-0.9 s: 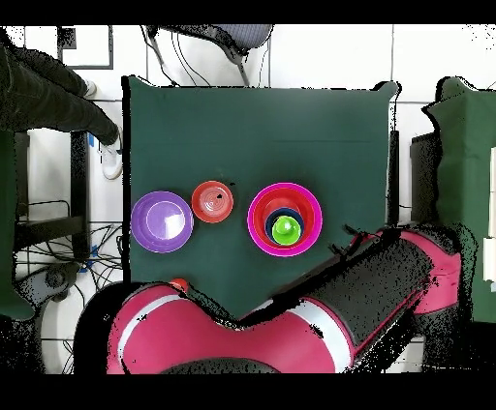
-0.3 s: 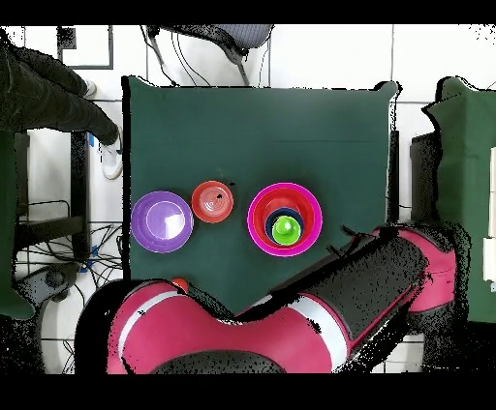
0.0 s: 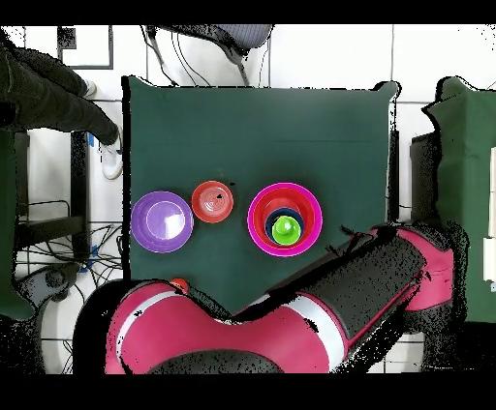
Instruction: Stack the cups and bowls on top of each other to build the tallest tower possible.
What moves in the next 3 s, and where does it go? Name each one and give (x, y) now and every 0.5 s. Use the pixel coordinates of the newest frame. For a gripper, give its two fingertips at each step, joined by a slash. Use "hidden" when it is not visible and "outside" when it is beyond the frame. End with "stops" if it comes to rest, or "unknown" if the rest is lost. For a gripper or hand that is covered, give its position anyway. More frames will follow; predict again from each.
gripper: (331, 245)/(341, 232) (331, 245)/(341, 231) (331, 245)/(341, 231) (330, 245)/(340, 231) (324, 249)/(334, 235) (321, 256)/(331, 242) (319, 269)/(328, 256)

